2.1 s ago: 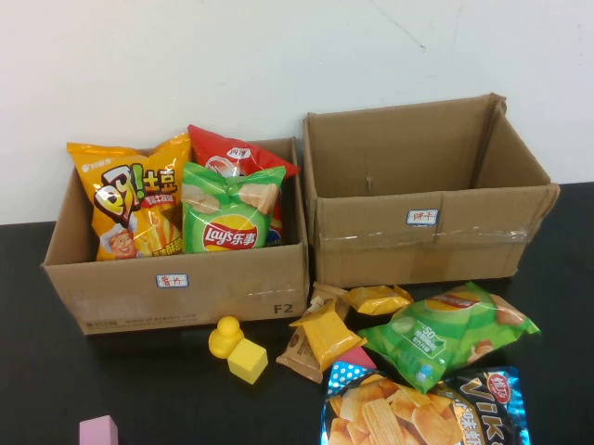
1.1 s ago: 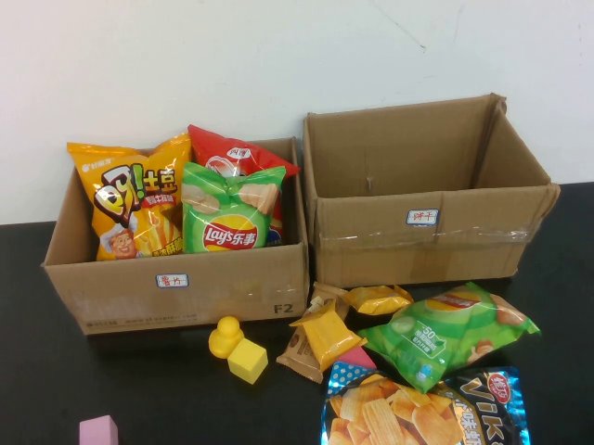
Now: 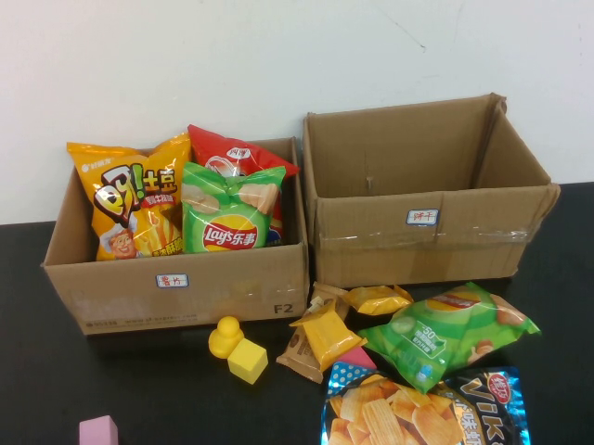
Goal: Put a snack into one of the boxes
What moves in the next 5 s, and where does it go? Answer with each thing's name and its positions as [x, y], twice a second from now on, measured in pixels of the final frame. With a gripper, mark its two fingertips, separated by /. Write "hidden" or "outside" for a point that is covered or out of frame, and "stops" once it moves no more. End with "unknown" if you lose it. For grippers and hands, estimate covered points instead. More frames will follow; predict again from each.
green chip bag: [447, 333] [447, 333] [447, 333] [447, 333] [447, 333] [445, 336] [441, 279] [355, 158] [276, 114] [233, 140] [191, 166]
small printed yellow snack packet: [378, 301] [378, 301] [378, 301] [378, 301] [378, 301] [378, 301] [378, 309] [378, 313] stops
robot's right gripper: outside outside outside [494, 312]/[492, 256] [456, 352]/[441, 293] [436, 367]/[421, 317] [429, 304]/[426, 279] [341, 111]/[361, 83] [165, 58]/[184, 45] [157, 141]/[173, 133] [181, 167]/[196, 166]

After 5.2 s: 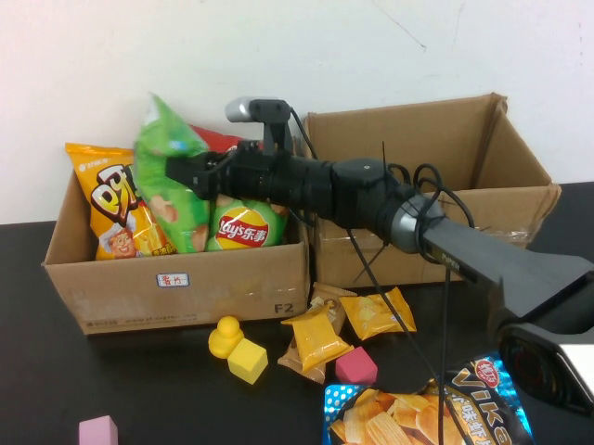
small plain yellow snack packet: [316, 338] [316, 338] [316, 338] [316, 338] [316, 338] [316, 338] [318, 340] [322, 312] [349, 184] [420, 133] hidden
robot's right gripper: [169, 166]/[195, 162] [151, 49]/[177, 33] [302, 133]/[303, 132] [365, 296]/[365, 296] [318, 356]/[336, 321] [294, 331]/[337, 304] [284, 351]/[323, 327] [303, 318]/[318, 309] [351, 135]/[366, 125] [404, 150]/[438, 140] [485, 47]/[487, 47]

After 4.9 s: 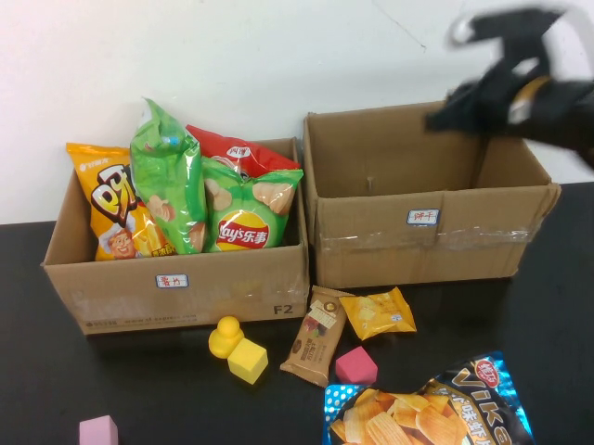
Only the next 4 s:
robot's right gripper: [453, 91]/[459, 90] outside outside outside outside outside stops

